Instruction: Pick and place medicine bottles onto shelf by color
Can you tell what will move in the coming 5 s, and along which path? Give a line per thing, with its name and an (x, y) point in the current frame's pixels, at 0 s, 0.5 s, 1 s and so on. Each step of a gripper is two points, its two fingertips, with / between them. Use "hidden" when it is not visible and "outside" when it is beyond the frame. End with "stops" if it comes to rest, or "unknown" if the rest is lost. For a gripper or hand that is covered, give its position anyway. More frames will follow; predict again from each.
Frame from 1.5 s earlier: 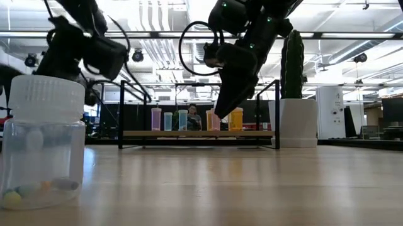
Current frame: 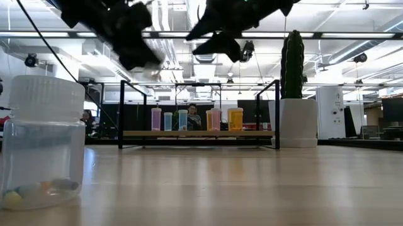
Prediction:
clear bottle with white cap: (153, 71) (164, 68) (175, 66) (181, 75) (186, 90) (191, 110) (198, 118) stops
robot's left gripper: (159, 68)/(158, 63) (178, 65)/(179, 61) (178, 66)/(180, 61) (178, 68)/(179, 63) (137, 80)/(142, 76) (129, 72)/(137, 69) (129, 74)/(137, 70) (130, 73)/(137, 70) (130, 74)/(138, 70) (128, 74)/(136, 69) (95, 62)/(95, 49)
robot's right gripper: (188, 40)/(193, 52) (172, 39)/(182, 55) (170, 56)/(178, 64) (178, 64)/(183, 70) (185, 79)/(190, 82) (185, 106)/(189, 107) (195, 113)/(199, 112) (193, 113)/(197, 114) (191, 108)/(197, 109) (191, 88)/(197, 90) (185, 36)/(189, 41)

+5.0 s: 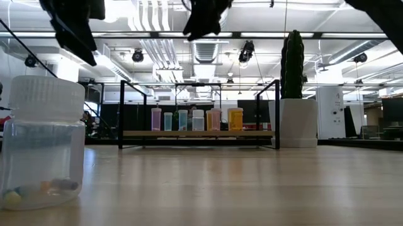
clear bottle with white cap: hidden hidden hidden hidden hidden hidden hidden hidden (162, 103) (162, 108) (163, 114)
robot's left gripper: (95, 62)/(95, 49) (94, 50)/(88, 34) (81, 22)/outside outside outside outside outside (148, 56)/(149, 52) (161, 92)/(165, 91) (161, 107)/(164, 107) (162, 110)/(166, 110)
robot's right gripper: (185, 36)/(189, 41) (180, 10)/(184, 22) (191, 11)/(198, 26) (210, 44)/(218, 52) (215, 39)/(221, 47) (212, 31)/(220, 41) (243, 20)/(247, 30) (278, 48)/(279, 51) (276, 36)/(284, 42) (271, 34)/(279, 40) (269, 33)/(277, 39)

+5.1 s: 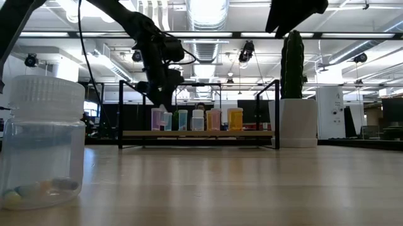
small purple pill bottle: hidden hidden hidden hidden hidden hidden hidden (254, 50) (245, 71) (234, 96) (230, 114)
robot's left gripper: (162, 110)/(167, 110) (164, 111)/(170, 110) (162, 106)/(169, 105) (161, 63)/(168, 59) outside outside (121, 9)/outside (100, 12)/outside (65, 66)/(61, 50) (83, 66)/(86, 50) (94, 71)/(100, 57)
robot's right gripper: (269, 33)/(277, 38) (267, 33)/(275, 38) (266, 32)/(274, 37) (311, 9)/(307, 26) outside outside outside (334, 54)/(331, 65) (179, 62)/(183, 65) (213, 94)/(217, 94) (229, 110)/(232, 110)

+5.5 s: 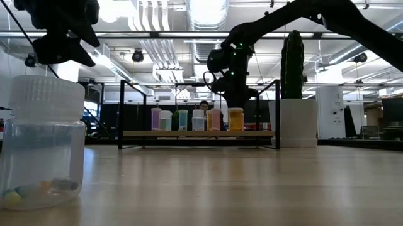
large orange pill bottle: hidden hidden hidden hidden hidden hidden hidden hidden (274, 85) (247, 97) (224, 109)
robot's left gripper: (91, 62)/(95, 45) (90, 59)/(92, 42) (89, 57)/(90, 39) (89, 55)/(87, 38) (90, 54)/(85, 37) stops
robot's right gripper: (233, 117)/(236, 117) (230, 116)/(237, 116) (222, 90)/(229, 91) (247, 30)/(249, 40) outside outside outside outside (326, 63)/(341, 74) (235, 93)/(243, 95) (223, 99)/(230, 100)

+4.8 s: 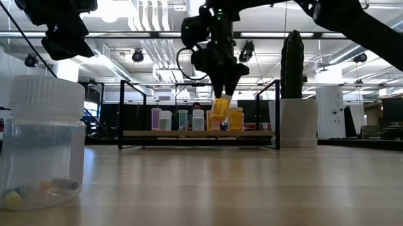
large orange pill bottle: (220, 108) (229, 110) (251, 112) (254, 116) stops
robot's left gripper: (89, 52)/(84, 34) (89, 52)/(84, 34) (92, 53)/(87, 35) (92, 53)/(87, 35) (92, 52)/(88, 34) (92, 52)/(88, 34) (96, 47)/(92, 27) (113, 8)/outside (60, 21)/outside outside outside
robot's right gripper: (221, 99)/(229, 100) (229, 101)/(235, 103) (248, 102)/(255, 103) (253, 107)/(260, 106) (248, 110)/(257, 108) (228, 82)/(238, 82) (184, 26)/(197, 41) (263, 15)/(265, 39) (327, 31)/(314, 60) (322, 51)/(316, 70) (324, 44)/(321, 66)

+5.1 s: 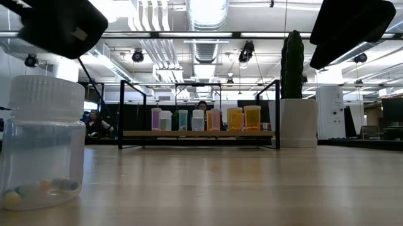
clear bottle with colorful pills: (43, 142) (43, 142) (49, 142) (49, 95) (184, 26) (195, 87) (192, 99) (190, 111) (188, 121) stops
robot's left gripper: (40, 44)/outside (74, 95)/outside (69, 103)/(2, 88) (63, 78)/(22, 63) (179, 20)/(182, 13) (192, 80)/(196, 78) (188, 109)/(192, 108) (187, 116)/(191, 116) (183, 112)/(191, 111) (181, 61)/(189, 55) outside
robot's right gripper: (323, 44)/(321, 66) (324, 42)/(321, 65) (325, 41)/(324, 64) (325, 41)/(324, 65) (291, 51)/(299, 68) (247, 74)/(262, 83) (237, 72)/(254, 81) (237, 74)/(255, 83) (238, 75)/(255, 83) (239, 9)/(248, 25) outside

